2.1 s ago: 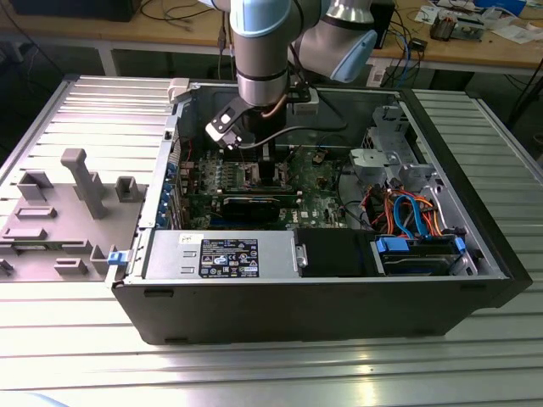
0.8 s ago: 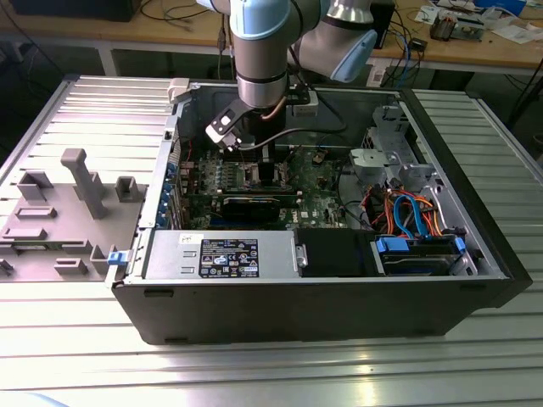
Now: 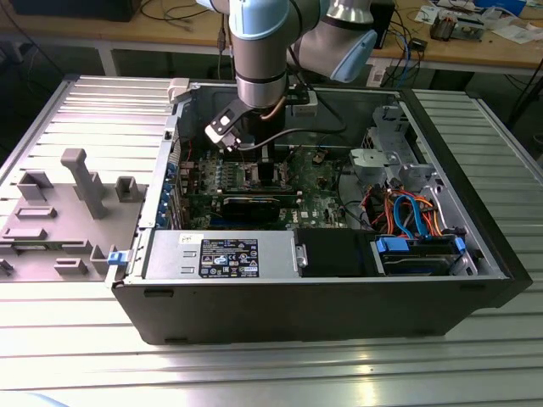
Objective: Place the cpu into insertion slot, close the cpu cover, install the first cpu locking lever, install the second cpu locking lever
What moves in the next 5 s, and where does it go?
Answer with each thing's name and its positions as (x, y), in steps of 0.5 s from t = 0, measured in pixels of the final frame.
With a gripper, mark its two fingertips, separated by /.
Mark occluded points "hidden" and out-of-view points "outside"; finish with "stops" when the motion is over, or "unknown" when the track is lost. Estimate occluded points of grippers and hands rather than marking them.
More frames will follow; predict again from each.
gripper: (266, 185)/(265, 169) (266, 185)/(265, 169) (266, 185)/(265, 169) (266, 185)/(265, 169) (266, 185)/(265, 169) (266, 186)/(265, 168) (266, 184)/(265, 166) (266, 180)/(266, 164) (266, 175)/(266, 170) stops

